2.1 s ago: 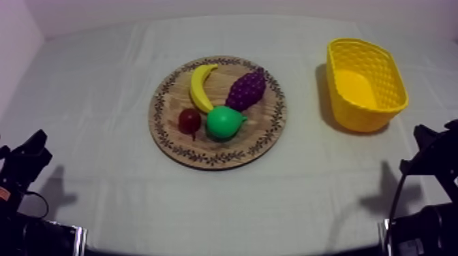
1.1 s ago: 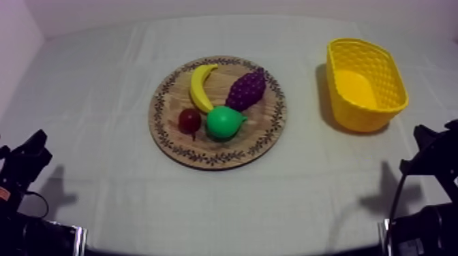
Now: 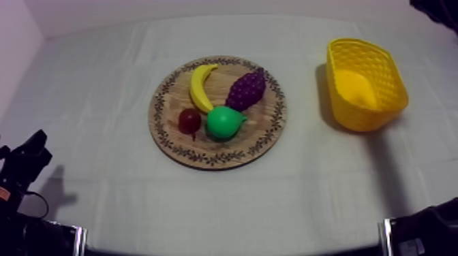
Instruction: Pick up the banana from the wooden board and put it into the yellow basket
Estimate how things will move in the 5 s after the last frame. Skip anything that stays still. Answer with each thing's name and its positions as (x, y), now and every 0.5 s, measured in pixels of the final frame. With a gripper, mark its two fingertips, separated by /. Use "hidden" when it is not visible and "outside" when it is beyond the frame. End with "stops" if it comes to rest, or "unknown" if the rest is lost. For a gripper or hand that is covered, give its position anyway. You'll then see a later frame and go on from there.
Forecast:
robot's right gripper: (415, 2)/(415, 2) (318, 1)/(319, 1) (235, 42)/(236, 41) (197, 36)/(198, 36) (181, 36)/(182, 36) (183, 44)/(185, 44) (191, 55)/(194, 54) (203, 62)/(206, 62) (180, 72)/(224, 65) (180, 72)/(226, 64) (180, 84)/(223, 75)

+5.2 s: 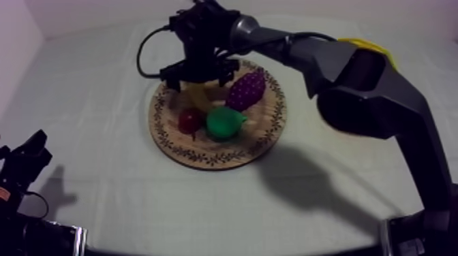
yellow banana: (200, 87) (200, 87) (198, 88) (202, 89) (205, 78) (212, 62) (251, 28) (341, 10) (368, 44) (363, 66) (366, 75)
robot's right gripper: (178, 92)/(220, 82) (175, 91)/(216, 82) (183, 85)/(209, 79) (188, 89)/(204, 85) (192, 85)/(207, 81) (192, 59)/(208, 55) (233, 14)/(251, 13) outside (349, 40)/(366, 41) (348, 59)/(363, 61) (352, 68)/(367, 70)

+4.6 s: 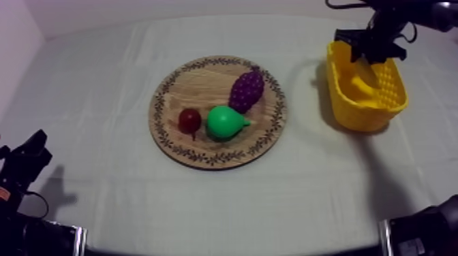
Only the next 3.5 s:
yellow banana: (364, 68) (366, 77) (364, 83) (363, 92) (362, 96) stops
robot's right gripper: (349, 61)/(364, 63) (352, 69)/(367, 71) (347, 74)/(365, 76) (349, 72)/(364, 74) (375, 61)/(381, 63) (406, 98)/(407, 98) (404, 134)/(404, 134) (414, 132)/(414, 132)

